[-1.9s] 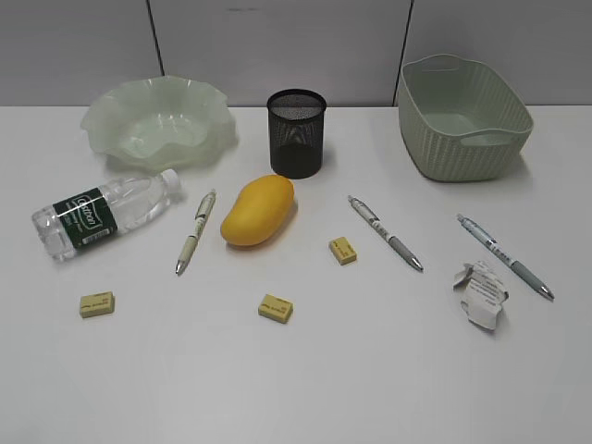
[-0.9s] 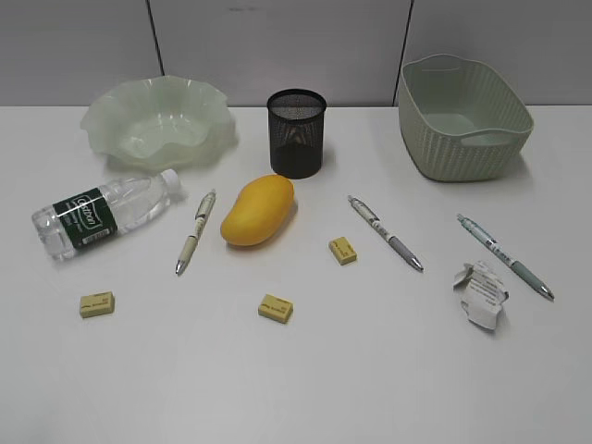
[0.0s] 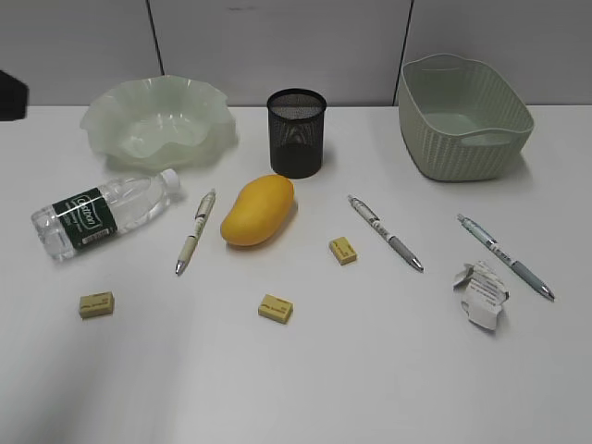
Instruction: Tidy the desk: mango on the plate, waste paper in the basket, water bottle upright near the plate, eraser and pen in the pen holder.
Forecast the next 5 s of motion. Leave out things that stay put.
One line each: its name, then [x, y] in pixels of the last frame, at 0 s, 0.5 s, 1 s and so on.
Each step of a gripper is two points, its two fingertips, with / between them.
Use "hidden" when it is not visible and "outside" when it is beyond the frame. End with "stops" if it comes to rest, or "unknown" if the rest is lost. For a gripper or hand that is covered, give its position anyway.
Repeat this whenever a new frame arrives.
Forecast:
yellow mango: [258, 210] [258, 210] [258, 210] [258, 210] [258, 210] [256, 214] [226, 181] [161, 78] [153, 99] [144, 119] [143, 124]
robot's left gripper: outside/[20, 100] [139, 139]/[188, 150] [182, 183]/[226, 202] [209, 191]/[250, 209] [229, 203]/[269, 216] [233, 218]/[269, 230] [213, 204]/[251, 218] [98, 66]/[143, 72] [105, 93]/[145, 97] [111, 101]/[153, 103] [103, 86]/[146, 88]

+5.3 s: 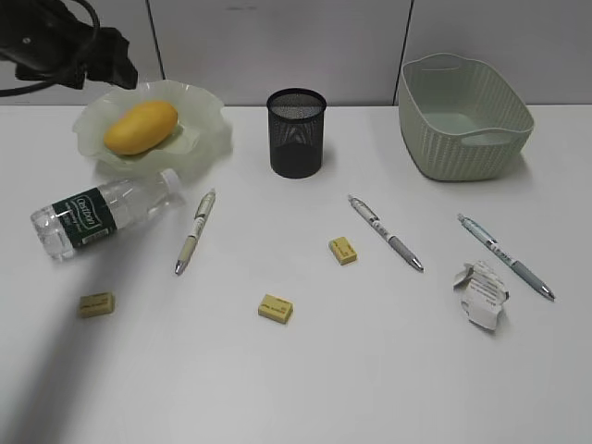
crumpled white paper: [482, 294] [482, 294] [482, 294] [482, 294] [482, 294] [482, 294] [482, 294] [482, 294] [482, 294] [482, 294] [484, 278]
robot's left gripper: [81, 78]/[128, 79] [15, 105]/[59, 105] outside outside outside stops
robot's right gripper: outside outside outside outside outside outside outside [565, 278]/outside [500, 272]/[554, 269] [467, 285]/[514, 283] [481, 288]/[490, 287]

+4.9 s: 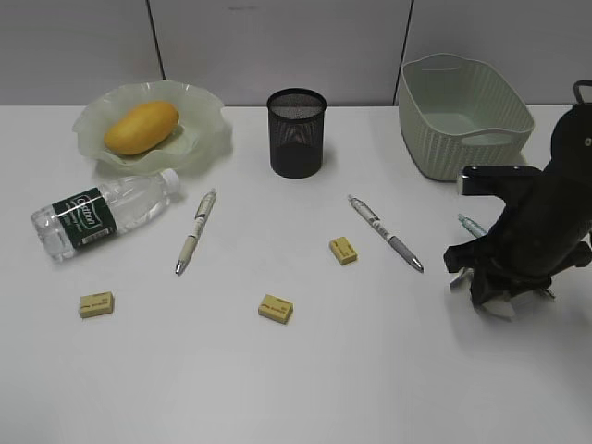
crumpled white paper: [485, 292] [485, 198] [487, 50] [483, 51] [456, 134] [453, 139] stops
robot's right gripper: [479, 295]/[494, 294] [482, 223]/[490, 223] [497, 30]/[505, 29] [484, 63]/[492, 62] [445, 99]/[489, 96] [486, 12]/[538, 13] [536, 4]/outside outside outside outside outside

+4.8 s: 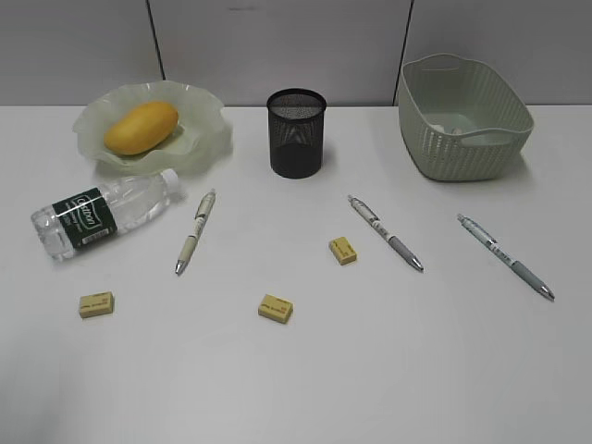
clear water bottle with green label: [104, 214] [104, 214] [104, 214] [104, 214] [104, 216] [105, 219] [111, 208] [103, 131] [45, 47] hidden hidden
robot's left gripper: outside outside [18, 151]/[67, 169] [79, 170]/[116, 189] [97, 198]/[129, 217] [104, 213]/[132, 232] [102, 216]/[126, 233] [108, 133]/[139, 146] [45, 7]/[82, 22] outside outside

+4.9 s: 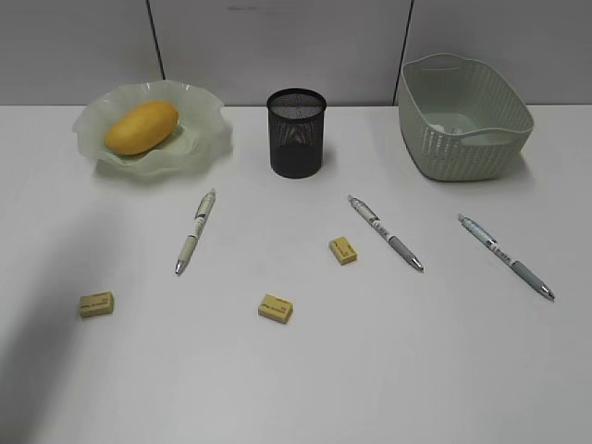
clear water bottle with green label: hidden [16, 135] [36, 140] [59, 148] [65, 156] [66, 161] stops
robot's left gripper: outside outside [17, 130]/[60, 125] [50, 147]/[90, 145] [58, 151]/[97, 150] [54, 173]/[103, 172] [30, 211]/[83, 212] outside/[26, 196] outside outside outside

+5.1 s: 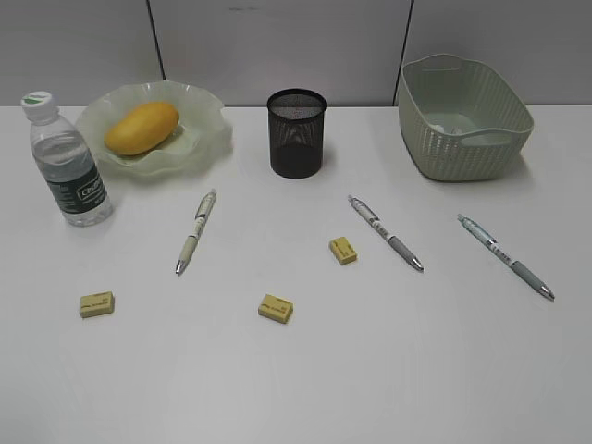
light blue pen: [506, 257] [506, 257] [506, 257] [506, 257] [506, 257] [506, 257] [506, 257] [502, 254] [496, 251] [392, 144] [310, 13]
robot's right gripper: outside outside outside [582, 197]/outside [531, 236]/[576, 221] [503, 248]/[540, 236] [480, 247]/[513, 239] [489, 254]/[505, 250] [495, 254]/[505, 252] [376, 129]/[385, 128] outside

